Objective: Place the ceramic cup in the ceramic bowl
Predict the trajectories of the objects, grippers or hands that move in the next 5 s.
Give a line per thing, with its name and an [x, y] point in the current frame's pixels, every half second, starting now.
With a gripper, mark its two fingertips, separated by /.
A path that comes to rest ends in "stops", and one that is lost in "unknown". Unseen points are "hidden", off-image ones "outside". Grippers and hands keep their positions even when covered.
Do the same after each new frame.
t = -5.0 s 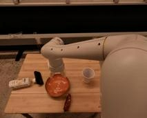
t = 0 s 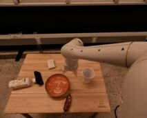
translucent white cup: [88, 75] [88, 75] [88, 75] [88, 75] [88, 75] [86, 76] [83, 76] [81, 77] [79, 78] [76, 78] [74, 79]
robot's right gripper: [62, 74]/[76, 76] [64, 74]/[77, 76] [65, 74]/[78, 76] [66, 75]/[79, 77] [68, 73]/[81, 76] [75, 70]/[87, 73] [75, 73]/[87, 76] [78, 75]/[84, 76] [78, 75]/[81, 75] [75, 75]/[78, 75] [66, 77]/[70, 77]

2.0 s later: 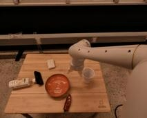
translucent white cup: [88, 75] [86, 76] [83, 76] [81, 77] [79, 78] [76, 78] [74, 79] [71, 79] [67, 80] [64, 81] [60, 82]
robot's right gripper: [68, 73]/[81, 76] [75, 70]/[87, 73] [75, 73]/[87, 76] [78, 75]/[84, 76] [78, 75]/[81, 75] [75, 75]/[78, 75] [66, 77]/[70, 77] [63, 81]/[66, 80] [57, 83]/[62, 82] [57, 79]/[58, 79] [53, 82]/[54, 82]

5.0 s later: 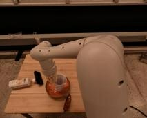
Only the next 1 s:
translucent white cup: [60, 82] [60, 82] [58, 84]
robot's right gripper: [53, 82]/[54, 82] [49, 84]/[58, 81] [43, 85]/[62, 79]

